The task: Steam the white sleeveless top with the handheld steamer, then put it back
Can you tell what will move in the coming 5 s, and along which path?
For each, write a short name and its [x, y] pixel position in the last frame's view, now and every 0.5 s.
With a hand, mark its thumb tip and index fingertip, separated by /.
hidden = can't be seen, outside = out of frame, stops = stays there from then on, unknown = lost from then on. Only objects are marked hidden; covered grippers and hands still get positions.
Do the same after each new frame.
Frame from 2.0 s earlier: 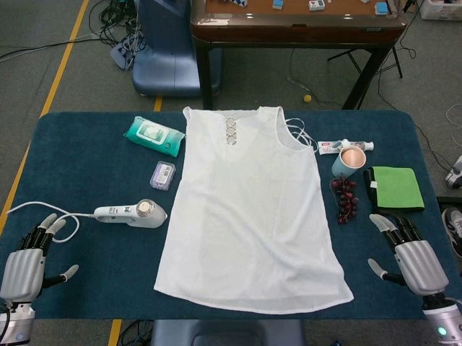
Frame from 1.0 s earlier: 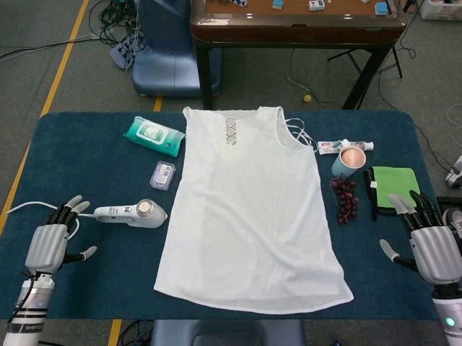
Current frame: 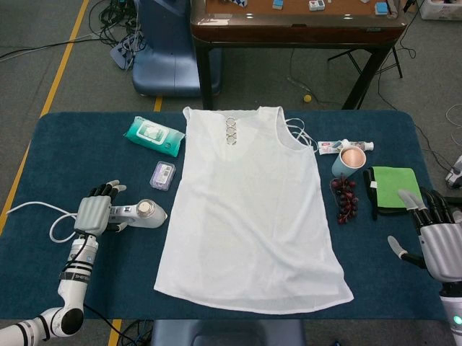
white handheld steamer: [134, 215] [134, 215] [134, 215] [136, 213] [140, 208] [141, 206] [156, 214] [180, 223] [197, 224] [205, 229] [216, 242]
left robot hand: [126, 223]/[126, 187] [125, 220]/[127, 191] [124, 218]/[128, 195] [127, 216]/[130, 199] [133, 214]/[131, 198] [135, 213]/[132, 196] [146, 219]/[145, 202] [170, 226]/[171, 209] [187, 228]/[188, 210] [196, 233]/[198, 214] [207, 245]/[213, 226]
right robot hand: [388, 237]/[398, 191] [392, 239]/[402, 193] [394, 239]/[405, 193] [396, 240]/[407, 194] [392, 241]/[402, 195] [370, 248]/[371, 204] [333, 257]/[316, 228] [315, 286]/[295, 247] [312, 280]/[293, 252] [315, 275]/[294, 253] [315, 274]/[293, 253]

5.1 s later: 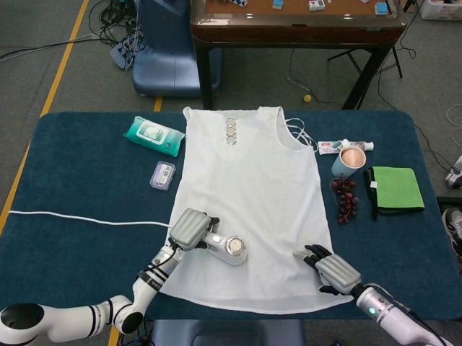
white handheld steamer: [219, 245] [212, 237] [199, 220] [192, 211] [208, 216] [221, 222] [215, 226] [205, 232] [197, 241] [190, 251] [181, 259]
left robot hand: [209, 247]/[216, 228] [202, 239]/[209, 221] [189, 222]/[196, 205] [183, 214]/[189, 197] [199, 218]/[205, 200] [212, 224]/[219, 206] [207, 228]/[214, 210] [197, 234]/[205, 216] [188, 241]/[196, 224] [182, 252]/[190, 235] [173, 259]/[181, 242]

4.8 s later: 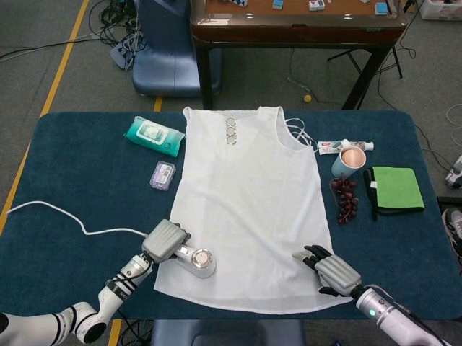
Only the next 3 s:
white handheld steamer: [187, 257] [173, 261] [152, 242] [132, 225] [120, 215] [121, 217] [121, 219]
left robot hand: [178, 257]/[187, 241] [164, 262]/[172, 245] [142, 245]/[148, 227] [122, 228]/[125, 210] [111, 220]/[112, 198] [113, 223]/[111, 189] [113, 226]/[110, 183]
right robot hand: [315, 275]/[292, 254] [316, 275]/[293, 254] [316, 264]/[300, 227] [322, 257]/[310, 212] [329, 253]/[318, 207] [331, 251]/[321, 205] [333, 250]/[323, 204]

